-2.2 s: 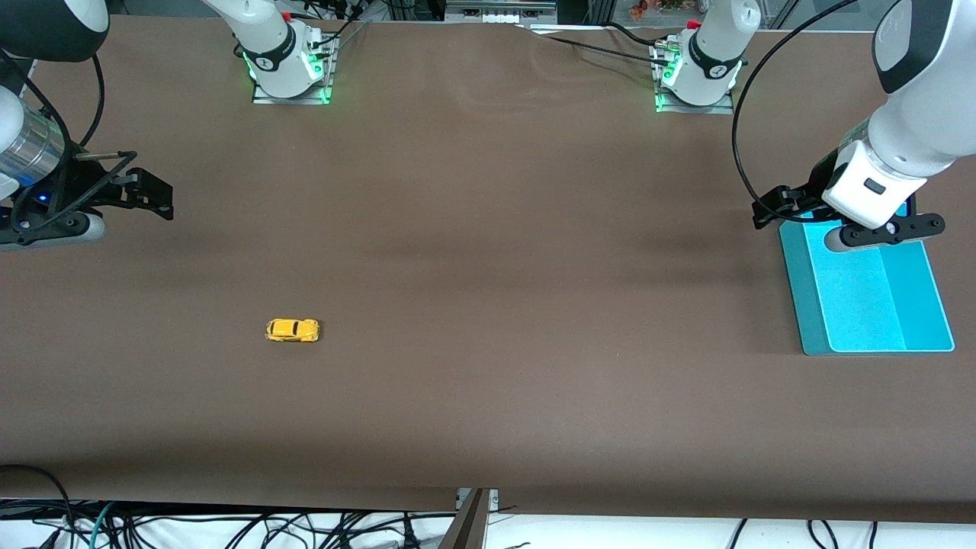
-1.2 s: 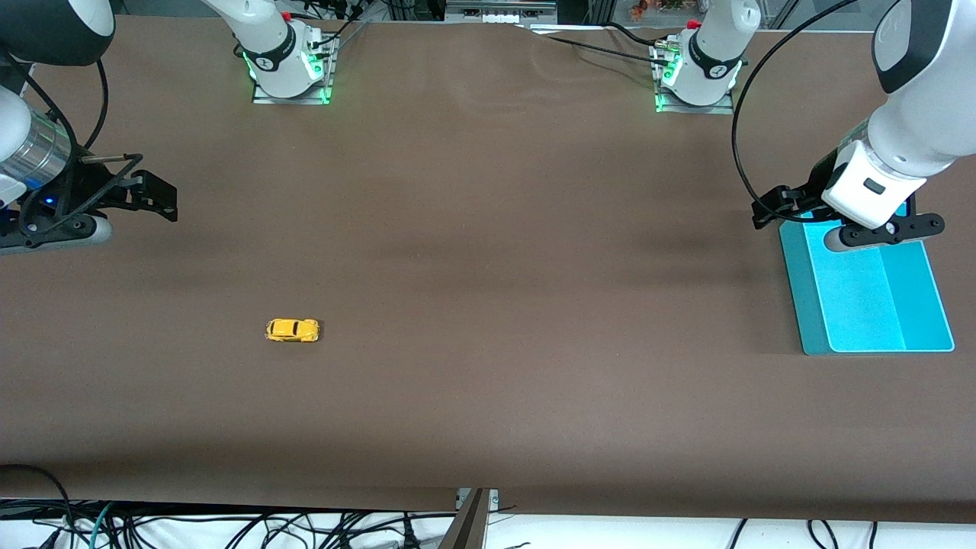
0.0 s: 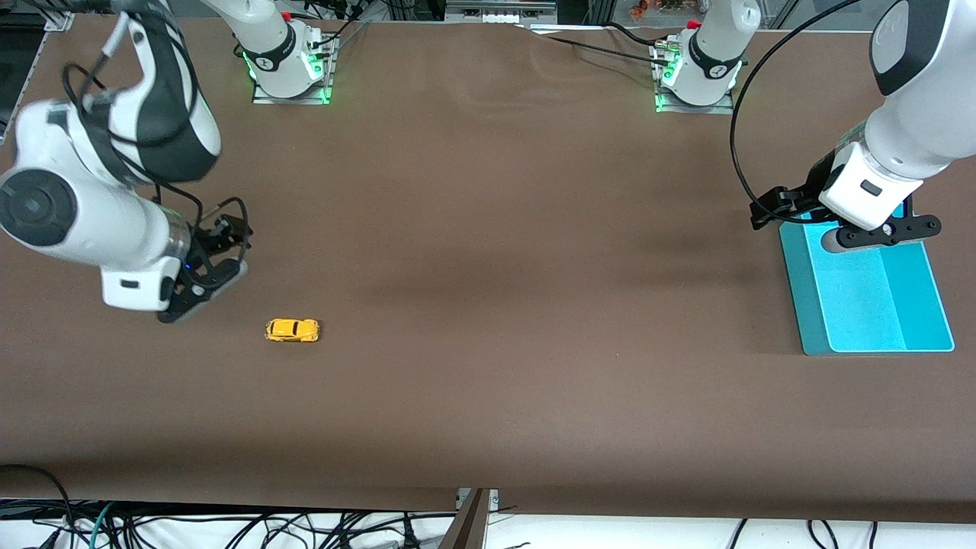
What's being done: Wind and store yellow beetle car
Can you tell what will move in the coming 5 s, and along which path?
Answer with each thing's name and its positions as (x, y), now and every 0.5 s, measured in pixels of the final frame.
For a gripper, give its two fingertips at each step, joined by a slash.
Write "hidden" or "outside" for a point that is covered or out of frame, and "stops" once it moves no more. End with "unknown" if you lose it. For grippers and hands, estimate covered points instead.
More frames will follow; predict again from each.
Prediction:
yellow beetle toy car: (293, 329) (293, 329) (293, 329) (293, 329) (293, 329) (293, 329) (293, 329) (286, 329) (276, 329) (268, 329) (260, 329)
robot's right gripper: (199, 276)/(243, 244) (250, 333)/(271, 291) (272, 343)/(284, 302) (274, 345)/(281, 305) (279, 346)/(284, 309) (284, 340)/(287, 317) (284, 339)/(287, 319) (276, 340)/(278, 319) (267, 340)/(269, 320) (257, 340)/(259, 321) (248, 340)/(251, 321)

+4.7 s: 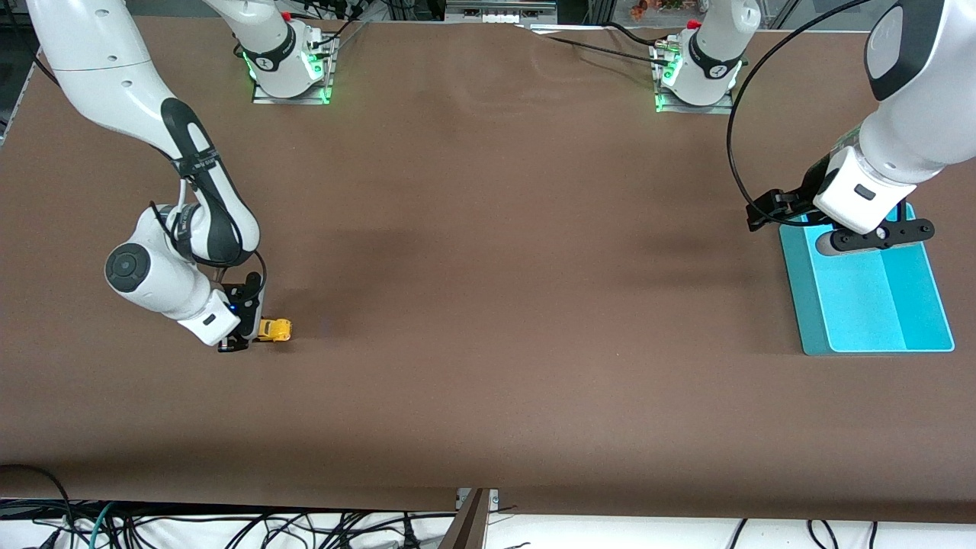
yellow beetle toy car: (265, 329) (257, 329) (248, 329) (237, 329) (239, 329) (284, 330) (368, 332) (541, 336) (664, 337) (733, 337) (741, 337)
robot's left gripper: (746, 227)/(799, 221) (746, 227)/(799, 221) (746, 227)/(799, 221) (746, 227)/(799, 221) (746, 227)/(799, 221) (746, 227)/(799, 221) (746, 227)/(799, 221) (745, 228)/(798, 221) (738, 226)/(791, 226) (726, 224)/(774, 249) (732, 267)/(762, 306)
robot's right gripper: (254, 340)/(257, 321) (244, 340)/(248, 321) (234, 340)/(238, 321) (224, 339)/(228, 320) (224, 339)/(228, 320) (228, 344)/(234, 313) (219, 363)/(227, 322) (217, 367)/(235, 323) (192, 340)/(233, 305) (175, 298)/(226, 265) (108, 277)/(173, 247)

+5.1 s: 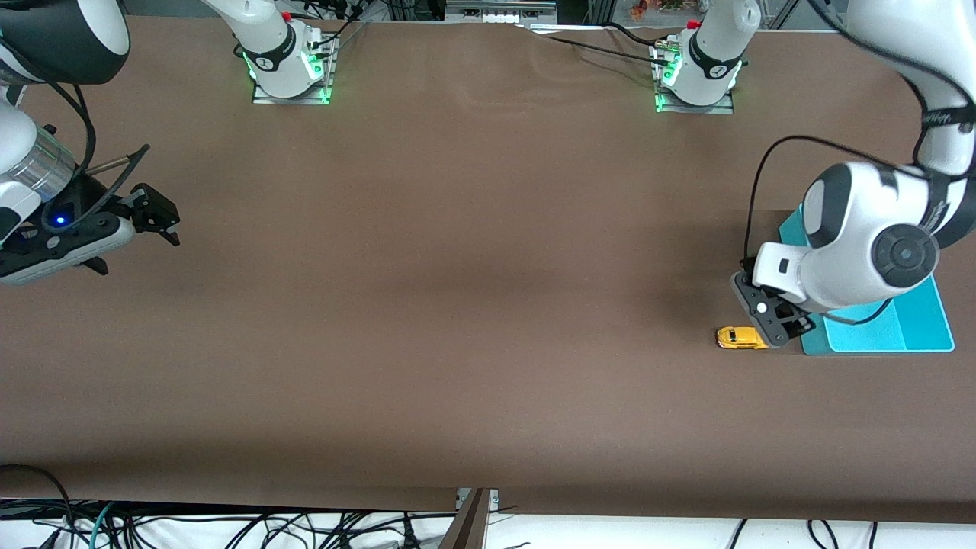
yellow beetle toy car: (743, 337) (743, 337) (743, 337) (743, 340) (770, 304) (842, 277) (856, 278) (842, 284) stops
robot's left gripper: (737, 281)/(762, 323) (752, 321)/(762, 363) (740, 320)/(747, 360) (737, 332)/(740, 351) (768, 295)/(770, 317) (841, 264)/(841, 286) (860, 269)/(860, 288) (855, 268)/(855, 304) (875, 235)/(885, 285) (798, 216)/(827, 265) (756, 193)/(816, 216)
robot's right gripper: (107, 268)/(172, 242) (98, 220)/(164, 209) stops

